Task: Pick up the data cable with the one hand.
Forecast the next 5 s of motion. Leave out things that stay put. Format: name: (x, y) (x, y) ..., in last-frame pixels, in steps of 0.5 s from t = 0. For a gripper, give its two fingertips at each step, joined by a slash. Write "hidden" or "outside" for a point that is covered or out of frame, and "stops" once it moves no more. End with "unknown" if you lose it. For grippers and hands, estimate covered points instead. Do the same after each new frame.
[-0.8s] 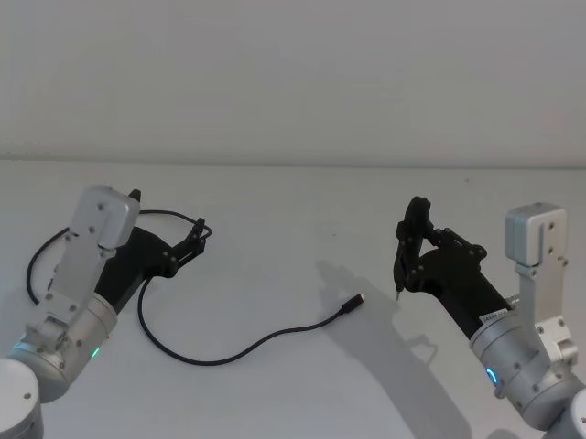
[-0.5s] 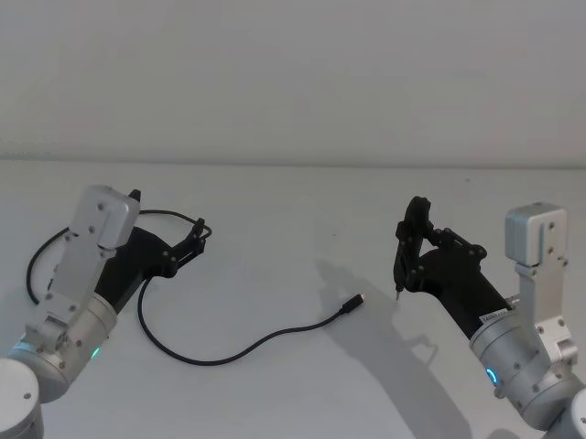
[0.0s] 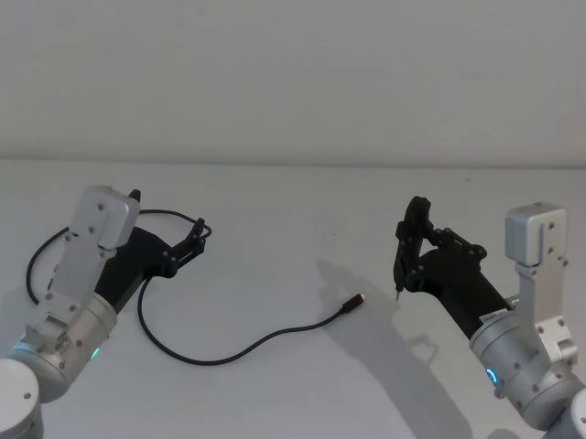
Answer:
left gripper: (136, 191)/(201, 220) (136, 191)/(201, 220) (155, 209)/(212, 245) (173, 226)/(223, 269) (190, 255)/(232, 304) (217, 275)/(253, 327) (239, 285)/(272, 338) (252, 290)/(284, 342) (256, 290)/(288, 339) (262, 294)/(290, 336) (268, 303)/(286, 327)

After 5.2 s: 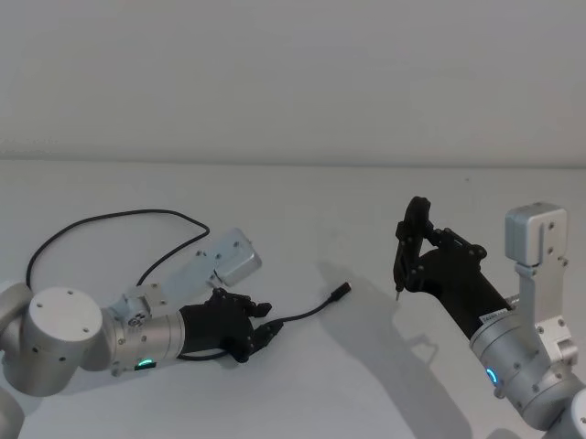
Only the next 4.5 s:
black data cable: (160, 286) (157, 283) (161, 275) (167, 268) (170, 265) (171, 264) (172, 264) (171, 259) stops
black test pen: (409, 243) (409, 243) (417, 219) (428, 185) (431, 170) (426, 171) (422, 173) (418, 171) stops
left gripper: (271, 307)/(282, 323) (274, 314)/(277, 318) (282, 299)/(284, 304) (289, 285)/(292, 291) (293, 279)/(295, 285) (294, 277)/(296, 284) (295, 276)/(297, 282) (295, 271)/(298, 277) stops
right gripper: (402, 225)/(418, 219) (402, 225)/(418, 219) (410, 201)/(426, 195) (421, 166)/(438, 162) (425, 151)/(441, 147) (421, 152)/(437, 149) (417, 153)/(434, 151) (415, 152)/(430, 151) stops

